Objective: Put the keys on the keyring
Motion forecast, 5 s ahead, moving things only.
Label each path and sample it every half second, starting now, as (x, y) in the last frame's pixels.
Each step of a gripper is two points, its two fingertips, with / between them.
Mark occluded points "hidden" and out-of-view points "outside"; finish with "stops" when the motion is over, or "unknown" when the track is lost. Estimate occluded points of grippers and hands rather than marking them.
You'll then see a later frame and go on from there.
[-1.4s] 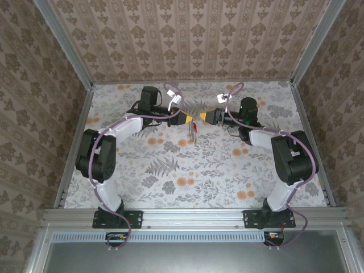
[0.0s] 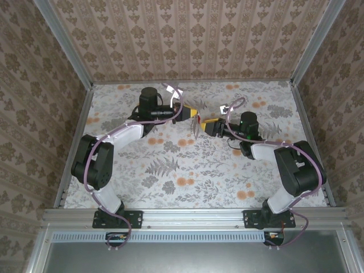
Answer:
robot's left gripper: (196, 112)/(196, 112) (197, 111)/(197, 111) (196, 109)/(196, 109) (195, 109)/(195, 109) (195, 108)/(196, 108) (196, 108)/(196, 108) (195, 107)/(195, 107) (195, 107)/(195, 107) (183, 102)/(185, 102) (181, 101)/(183, 102) (184, 107)/(185, 109)
robot's right gripper: (201, 124)/(205, 122) (197, 121)/(200, 119) (198, 123)/(201, 121) (203, 109)/(206, 109) (199, 107)/(201, 107) (198, 108)/(199, 108) (198, 108)/(199, 108) (198, 107)/(198, 107) (198, 107)/(198, 107) (193, 108)/(193, 108) (191, 111)/(191, 111)

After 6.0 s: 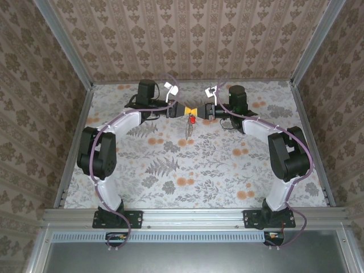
robot's left gripper: (190, 111)/(190, 111) (191, 111)/(191, 111) (190, 108)/(190, 108) (192, 107)/(192, 107) (193, 107)/(193, 107) (193, 105)/(193, 105) stops
robot's right gripper: (192, 111)/(192, 111) (195, 111)/(197, 110) (201, 117)/(203, 117) (195, 119)/(199, 118) (195, 116)/(196, 115) (194, 117)/(194, 117) (192, 121)/(193, 120) (202, 118)/(205, 117) (201, 106)/(203, 106) (195, 106)/(197, 106) (195, 105)/(195, 106)

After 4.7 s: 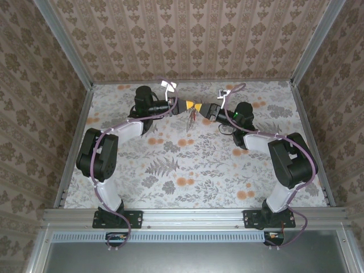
keyring with metal chain: (191, 119) (192, 119) (192, 124) (193, 128) (194, 132) (193, 132) (194, 131) (195, 132) (197, 134) (196, 132) (194, 131)
red-headed key: (193, 117) (194, 116) (194, 120) (196, 125) (198, 129) stops
robot's left gripper: (192, 104)/(193, 104) (193, 104)/(193, 104) (190, 106)/(190, 107) (180, 107)/(182, 109) (180, 113)/(183, 115) (191, 116)/(192, 118) (193, 118)/(195, 120) (198, 121)/(199, 122) (196, 117)/(197, 119) (193, 114)/(194, 115) (194, 114)/(194, 114)
robot's right gripper: (195, 106)/(196, 106) (195, 105)/(195, 105) (194, 108)/(195, 108) (196, 116)/(196, 116) (199, 119)/(199, 119) stops

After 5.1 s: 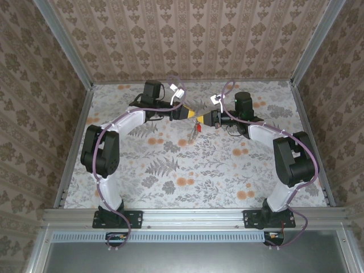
keyring with metal chain: (194, 130) (195, 131) (196, 132) (195, 131) (196, 131) (196, 127) (195, 118) (196, 119) (195, 120) (192, 119) (191, 118)
red-headed key: (199, 129) (199, 129) (199, 129) (199, 127) (200, 126) (200, 122) (197, 113) (197, 113) (199, 114) (197, 115) (196, 116)
robot's left gripper: (194, 114)/(194, 114) (194, 113)/(194, 114) (194, 115)/(195, 117) (196, 117)/(196, 118) (198, 118)/(198, 118) (197, 114)/(197, 114) (192, 103)/(192, 103) stops
robot's right gripper: (198, 119)/(198, 118) (198, 119)/(198, 119) (198, 118)/(198, 118) (198, 117)/(198, 117) (198, 117)/(199, 116) (207, 118)/(210, 117) (204, 118)/(208, 117) (197, 116)/(202, 114) (198, 116)/(198, 116) (196, 118)/(197, 118) (196, 119)/(196, 119)

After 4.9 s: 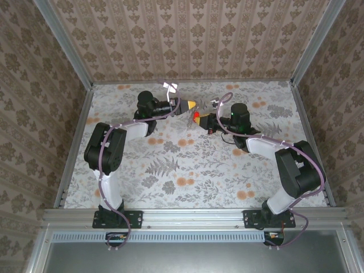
keyring with metal chain: (191, 118) (190, 118) (192, 119) (195, 120) (194, 121) (194, 122) (194, 123) (194, 124) (194, 125) stops
robot's left gripper: (195, 104)/(195, 104) (195, 104)/(195, 104) (195, 104)/(195, 104) (194, 105)/(194, 105) (192, 104)/(192, 104) (193, 107)/(193, 107) (193, 109)/(193, 109) (194, 109)/(194, 109) (188, 106)/(188, 106) (190, 113)/(191, 114) (192, 117)/(193, 118)
robot's right gripper: (196, 119)/(196, 119) (196, 119)/(196, 119) (197, 117)/(197, 117) (197, 117)/(198, 117) (199, 118)/(201, 117) (201, 112)/(204, 111) (198, 109)/(201, 108) (196, 111)/(197, 110) (198, 110)/(198, 110) (197, 113)/(197, 113) (197, 114)/(197, 114)

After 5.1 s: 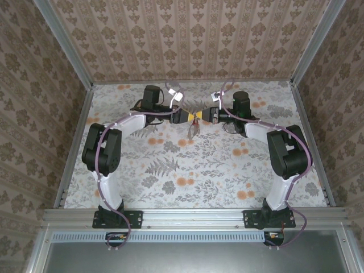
robot's right gripper: (197, 114)/(197, 114) (197, 115)/(197, 115) (197, 115)/(197, 115) (197, 115)/(197, 115) (197, 116)/(197, 116) (205, 118)/(208, 118) (203, 126)/(207, 126) (199, 127)/(203, 125) (197, 123)/(202, 121) (198, 124)/(198, 124) (192, 126)/(192, 126)

